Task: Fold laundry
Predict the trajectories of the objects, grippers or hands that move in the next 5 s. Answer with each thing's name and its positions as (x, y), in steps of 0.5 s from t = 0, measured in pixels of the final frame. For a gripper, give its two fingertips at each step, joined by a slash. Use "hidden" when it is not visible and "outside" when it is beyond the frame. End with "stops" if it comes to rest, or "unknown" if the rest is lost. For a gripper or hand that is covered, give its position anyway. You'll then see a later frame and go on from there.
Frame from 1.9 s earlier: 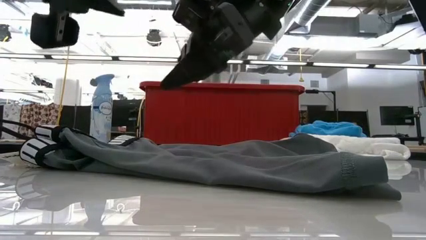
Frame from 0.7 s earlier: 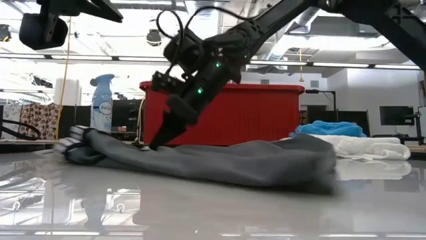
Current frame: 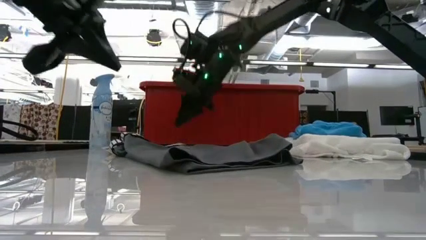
gray Puma boxer briefs: (205, 155) (203, 154) (201, 154) (192, 154) (184, 154) (177, 153) stops
robot's left gripper: (122, 67)/(122, 67) (146, 134)/(146, 134) (134, 155)/(134, 155) (139, 158)/(139, 158) (137, 146)/(137, 146) (134, 147)/(134, 147) (130, 144)/(135, 145) (128, 115)/(133, 119) (140, 75)/(148, 74) (134, 45)/(142, 41) (136, 52)/(144, 49)
robot's right gripper: (176, 124)/(177, 124) (202, 109)/(202, 109) (223, 112)/(223, 112) (224, 109)/(224, 110) (196, 115)/(196, 115) (178, 130)/(178, 130) (177, 147)/(177, 147) (186, 153)/(186, 153) (178, 132)/(178, 132) (180, 130)/(180, 130) (173, 132)/(173, 132)

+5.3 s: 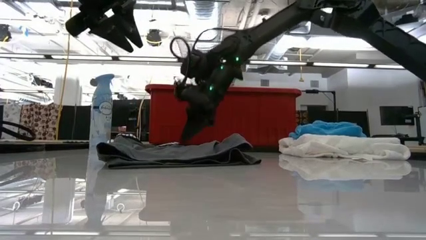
gray Puma boxer briefs: (176, 153) (176, 153) (176, 153) (176, 153) (182, 156) (176, 159) (166, 163) stops
robot's left gripper: (135, 50)/(143, 46) (136, 42)/(142, 39) (145, 104)/(145, 104) (149, 138)/(149, 138) (168, 162)/(168, 162) (216, 132)/(216, 132) (194, 79)/(196, 77) (189, 110)/(197, 108) (171, 143)/(178, 143) (199, 142)/(205, 140) (205, 123)/(210, 121)
robot's right gripper: (182, 139)/(182, 139) (220, 53)/(220, 53) (272, 9)/(272, 9) outside outside (276, 24)/(276, 24) (274, 89)/(278, 94) (244, 117)/(255, 127) (233, 120)/(247, 129) (238, 117)/(252, 127) (242, 116)/(256, 125)

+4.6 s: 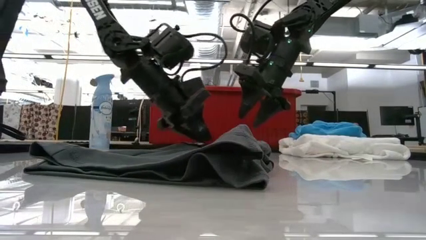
gray Puma boxer briefs: (169, 162) (169, 162) (172, 160) (176, 159) (180, 157) (184, 155) (188, 153) (188, 153) (188, 153) (188, 153) (184, 152)
robot's left gripper: (206, 141)/(211, 139) (193, 118)/(199, 116) (179, 139)/(179, 139) (182, 151)/(182, 151) (216, 130)/(216, 130) (212, 99)/(212, 99) (150, 97)/(150, 97) (159, 20)/(159, 20) (144, 89)/(144, 89) (149, 153)/(149, 153) (96, 167)/(96, 167)
robot's right gripper: (239, 117)/(253, 126) (241, 113)/(255, 121) (244, 99)/(254, 107) (249, 101)/(249, 102) (253, 103)/(257, 106) (256, 96)/(264, 106) (233, 39)/(238, 56) outside outside outside outside

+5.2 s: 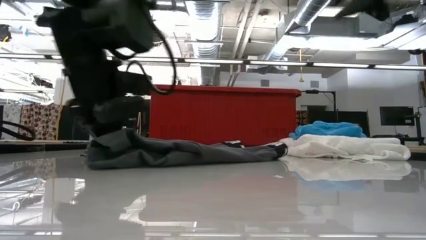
gray Puma boxer briefs: (182, 152) (184, 151) (184, 151) (184, 151) (184, 151) (179, 151) (174, 151) (173, 151) stops
robot's left gripper: (110, 161)/(110, 161) (171, 109)/(171, 109) (196, 104)/(196, 104) (198, 120)/(198, 120) (201, 117)/(201, 117) (203, 117)/(203, 117) (224, 126)/(224, 126) (230, 145)/(230, 145) (228, 151)/(228, 151) stops
robot's right gripper: (324, 7)/(329, 19) (281, 77)/(291, 81) (251, 118)/(261, 124) (280, 111)/(298, 117) (276, 131)/(299, 146) (254, 142)/(274, 160) (264, 134)/(284, 150) (265, 134)/(286, 151) (264, 135)/(284, 151) (248, 148)/(267, 166) (256, 156)/(275, 172)

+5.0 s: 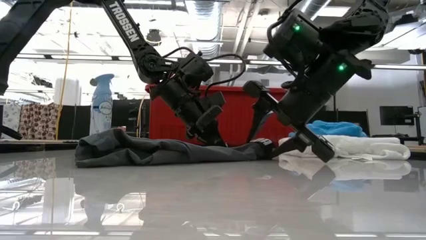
gray Puma boxer briefs: (170, 151) (169, 151) (169, 151) (164, 151) (154, 151) (159, 151) (164, 150) (164, 150) (164, 149) (164, 148) (166, 145)
robot's left gripper: (226, 153)/(226, 153) (226, 154)/(226, 154) (222, 101)/(222, 101) (158, 134)/(158, 134) (135, 156)/(135, 156) (165, 154)/(165, 154) (166, 121)/(166, 121) (156, 128)/(156, 128) (133, 162)/(133, 162) (134, 162)/(134, 162) (140, 160)/(140, 160)
robot's right gripper: (256, 156)/(275, 172) (266, 169)/(268, 170) (264, 168)/(265, 169) (260, 167)/(261, 168) (254, 164)/(255, 165) (261, 167)/(262, 168) (261, 166)/(262, 168) (260, 166)/(261, 167) (255, 162)/(256, 163) (245, 155)/(246, 156) (218, 104)/(219, 105)

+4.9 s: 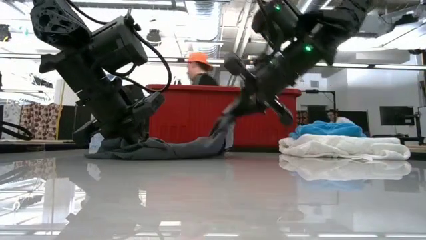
gray Puma boxer briefs: (164, 147) (170, 142) (166, 141) (165, 142) (173, 144) (180, 146) (185, 147) (187, 145) (192, 140) (198, 136) (195, 138)
robot's left gripper: (139, 161)/(139, 161) (145, 158)/(145, 158) (149, 156)/(149, 156) (145, 119)/(145, 119) (142, 145)/(142, 145) (158, 170)/(158, 170) (162, 125)/(162, 125) (154, 130)/(154, 130) (156, 163)/(156, 163) (157, 163)/(157, 163) (160, 161)/(160, 161)
robot's right gripper: (227, 116)/(228, 117) (189, 111)/(190, 112) (163, 106)/(164, 107) (174, 121)/(175, 121) (180, 127)/(181, 128) (201, 138)/(202, 138) (217, 137)/(218, 137) (217, 137)/(218, 137) (210, 109)/(211, 109) (208, 116)/(208, 116) (200, 106)/(199, 107)

